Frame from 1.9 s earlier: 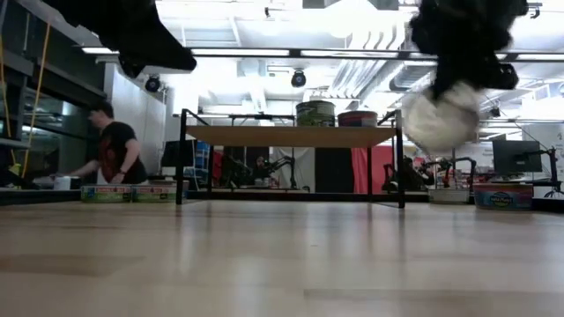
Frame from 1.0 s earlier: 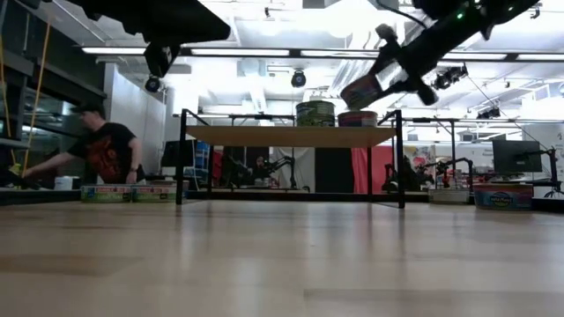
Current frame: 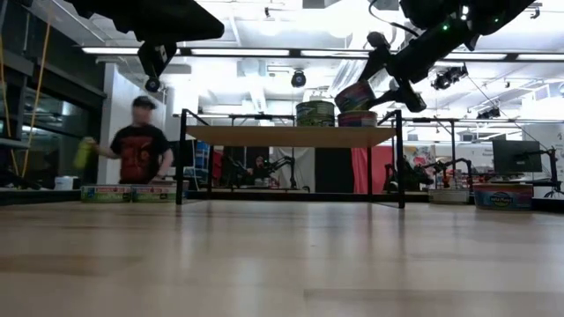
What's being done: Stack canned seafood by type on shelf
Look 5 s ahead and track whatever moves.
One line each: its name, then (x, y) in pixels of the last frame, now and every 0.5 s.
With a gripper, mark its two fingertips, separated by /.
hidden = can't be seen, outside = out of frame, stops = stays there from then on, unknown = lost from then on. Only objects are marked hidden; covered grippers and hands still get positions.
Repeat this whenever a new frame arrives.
robot's left gripper: (222, 31)/(222, 31) (222, 31)/(222, 31) (222, 32)/(222, 32) (220, 36)/(220, 36) (219, 36)/(219, 36) (219, 37)/(219, 37) (218, 37)/(218, 37) (217, 39)/(217, 39) (215, 39)/(215, 39) (206, 35)/(206, 35) (228, 36)/(228, 36)
robot's right gripper: (356, 87)/(366, 106) (360, 94)/(370, 112) (359, 94)/(369, 112) (358, 95)/(369, 113) (358, 94)/(370, 112) (355, 87)/(370, 112) (362, 80)/(380, 102) (352, 90)/(369, 112) (357, 86)/(376, 108) (365, 67)/(384, 90) (420, 37)/(445, 71)

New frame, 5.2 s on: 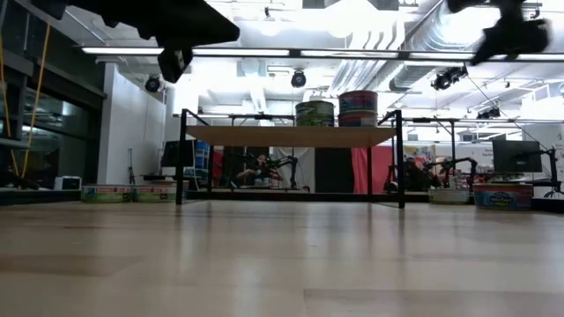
pink and blue salmon can: hidden hidden hidden hidden hidden (308, 204) (270, 203) (244, 202) (244, 202) (245, 202) (243, 195)
robot's left gripper: (237, 34)/(237, 34) (240, 37)/(240, 37) (236, 29)/(236, 29) (242, 8)/(242, 8) outside outside (177, 67)/(177, 67) (204, 143)/(204, 143) (211, 158)/(211, 158) (210, 173)/(210, 173) (206, 188)/(206, 188)
robot's right gripper: (460, 14)/(477, 65) (530, 49)/outside outside outside outside (409, 208)/(409, 208) (244, 117)/(244, 117) (331, 196)/(331, 196) (312, 198)/(312, 198) (298, 191)/(298, 191) (278, 149)/(278, 149)

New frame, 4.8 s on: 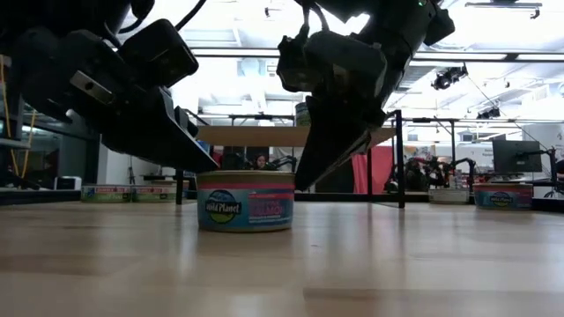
pink and blue salmon can: (246, 202) (238, 185) (250, 178) (274, 179) (298, 180) (313, 180) (312, 180) (310, 169) (340, 114) (371, 58) (375, 46)
robot's left gripper: (211, 184)/(211, 184) (190, 203)/(190, 203) (210, 179)/(210, 179) (300, 137)/(300, 137) (220, 52)/(220, 52) (163, 64)/(163, 64) (164, 62)/(164, 62) (163, 65)/(163, 65) (161, 82)/(161, 82) (170, 87)/(170, 87) (179, 88)/(179, 88)
robot's right gripper: (294, 186)/(294, 186) (249, 110)/(249, 110) (316, 109)/(316, 109) (321, 112)/(321, 112) (290, 91)/(291, 97) (329, 122)/(310, 133) (327, 149)/(300, 154) (317, 174)/(299, 174) (366, 112)/(354, 121) (399, 41)/(410, 57) (376, 37)/(384, 53)

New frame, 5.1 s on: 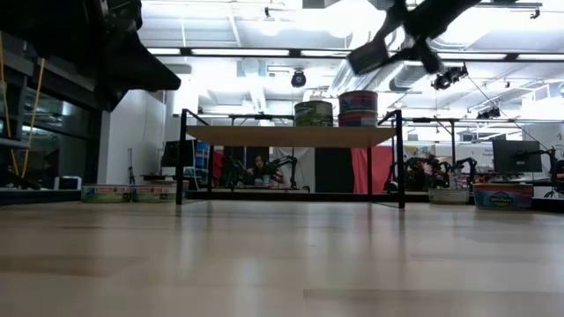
pink and blue salmon can: (368, 57) (356, 76) (359, 77) (356, 79) (357, 79) (355, 78) (353, 80) (359, 78) stops
robot's left gripper: (179, 85)/(179, 85) (176, 85)/(176, 85) (176, 85)/(176, 85) (175, 86)/(175, 86) (175, 86)/(175, 86) (175, 87)/(175, 87) (175, 87)/(175, 87) (173, 92)/(173, 92) stops
robot's right gripper: (368, 51)/(376, 66) (358, 61)/(367, 78) (360, 65)/(370, 82) (356, 69)/(365, 87) (352, 61)/(366, 87) (351, 55)/(364, 82) (352, 67)/(367, 92) (351, 69)/(370, 93) (351, 70)/(374, 90) (352, 69)/(376, 89) (356, 67)/(382, 86)

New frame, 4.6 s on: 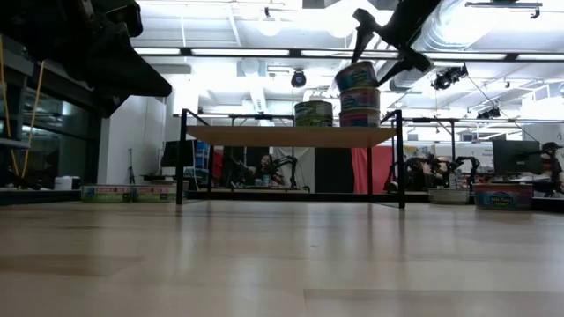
robot's left gripper: (170, 92)/(170, 92) (170, 92)/(170, 92) (166, 91)/(166, 91) (167, 93)/(167, 93) (174, 95)/(174, 95) (164, 91)/(164, 91) (186, 103)/(186, 103) (215, 91)/(215, 91) (218, 93)/(218, 93) (218, 92)/(218, 92) (215, 87)/(215, 87)
robot's right gripper: (352, 65)/(376, 85) (356, 67)/(382, 85) (370, 74)/(400, 89) (432, 56)/(465, 67) (473, 133)/(522, 134) (477, 152)/(530, 154) (451, 153)/(459, 155) (431, 175)/(431, 175) (444, 187)/(444, 187) (460, 190)/(460, 190) (462, 192)/(462, 192)

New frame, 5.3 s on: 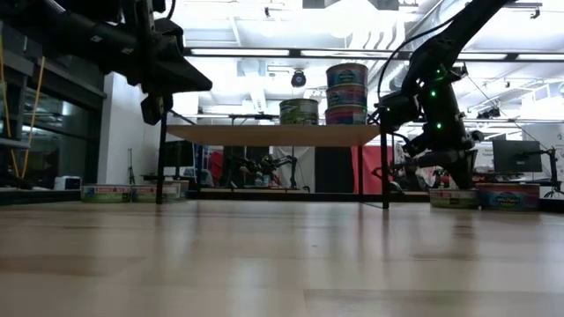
pink and blue salmon can: (346, 97) (336, 92) (326, 85) (324, 84) (324, 84) (324, 84) (324, 84) (324, 84) (324, 84) hidden (332, 86)
pink and blue salmon can: (345, 117) (335, 114) (326, 108) (323, 107) (323, 107) (323, 107) (323, 107) (323, 107) (323, 107) hidden (332, 110)
pink and blue salmon can: (346, 76) (336, 70) (327, 62) (324, 61) (324, 61) (324, 61) (324, 61) (324, 61) (324, 61) hidden (332, 65)
green seafood tin: (299, 107) (288, 104) (282, 100) (281, 100) (281, 100) (281, 100) (281, 100) (281, 100) (281, 100) (282, 100) (285, 102)
green seafood tin: (299, 121) (288, 118) (282, 115) (281, 114) (281, 114) (281, 114) (281, 114) (281, 114) (281, 114) (282, 115) (285, 118)
wooden shelf with black frame: (274, 151) (261, 149) (252, 147) (251, 147) (251, 147) (251, 147) (251, 147) (251, 147) (251, 147) (253, 148) (256, 150)
green seafood tin: (454, 199) (458, 200) (467, 201) (493, 190) hidden hidden hidden hidden hidden hidden hidden
blue and green seafood tin: (107, 194) (95, 194) (88, 194) stops
blue and green seafood tin: (154, 194) (144, 194) (138, 194) stops
robot's left gripper: (210, 85)/(210, 85) (193, 27)/(193, 27) (183, 34)/(183, 34) (187, 49)/(187, 49) (188, 50)/(188, 50) (188, 50)/(188, 50) (202, 59)/(202, 59) (242, 86)/(242, 86) (354, 85)/(354, 85) (367, 118)/(367, 118) (361, 110)/(361, 110)
robot's right gripper: (469, 192)/(469, 192) (473, 192)/(473, 192) (494, 188)/(494, 188) outside (524, 201)/(524, 201) outside outside outside (534, 57)/(534, 57) (526, 24)/(526, 24) (518, 26)/(518, 26)

